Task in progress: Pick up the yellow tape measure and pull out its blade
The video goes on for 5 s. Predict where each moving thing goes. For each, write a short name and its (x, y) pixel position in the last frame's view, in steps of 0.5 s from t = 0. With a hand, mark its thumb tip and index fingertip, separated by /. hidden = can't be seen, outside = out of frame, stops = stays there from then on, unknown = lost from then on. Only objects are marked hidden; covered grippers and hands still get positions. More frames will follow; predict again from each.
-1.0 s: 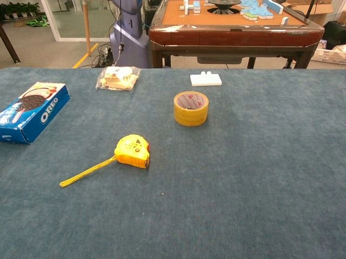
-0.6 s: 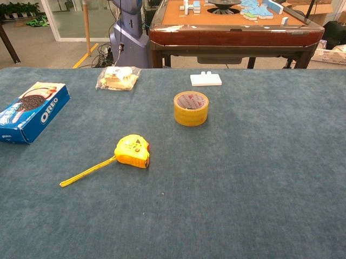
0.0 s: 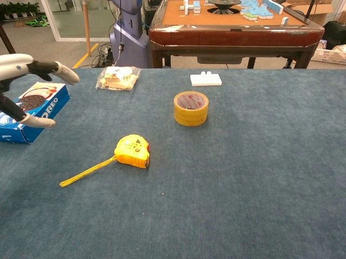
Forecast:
yellow tape measure: (132, 151) (132, 151) (132, 151) (132, 151) (133, 150) (136, 134) (118, 86) (120, 65) (125, 60) (127, 60) (124, 62)
left robot hand: (55, 123)/(78, 80) (91, 144)/(115, 107) (116, 159)/(137, 124) (123, 162)/(141, 131) (128, 161)/(141, 135) (132, 144)/(138, 119) (114, 95)/(118, 71) (116, 74)/(117, 51) (122, 68)/(120, 46) (125, 69)/(124, 46) (122, 71)/(120, 48)
right robot hand: outside outside outside outside outside outside (244, 65)/(235, 12) (174, 57)/(169, 4) (147, 55)/(147, 4) (136, 57)/(136, 7) (137, 56)/(139, 8)

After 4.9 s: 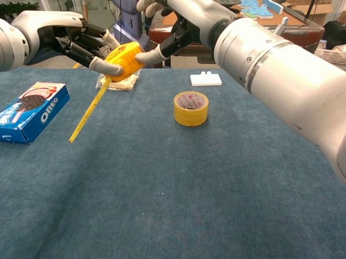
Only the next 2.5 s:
yellow tape measure: (124, 62) (121, 64) (117, 65) (117, 65) (114, 68) (102, 79)
left robot hand: (122, 71)/(121, 47) (117, 72)/(116, 49) (114, 73)/(112, 51) (114, 73)/(112, 51) (110, 76)/(110, 54) (97, 88)/(98, 65)
right robot hand: (136, 57)/(138, 9) (144, 47)/(146, 3) (148, 42)/(150, 18) (150, 40)/(152, 30) (162, 24)/(159, 21) (180, 17)/(176, 12)

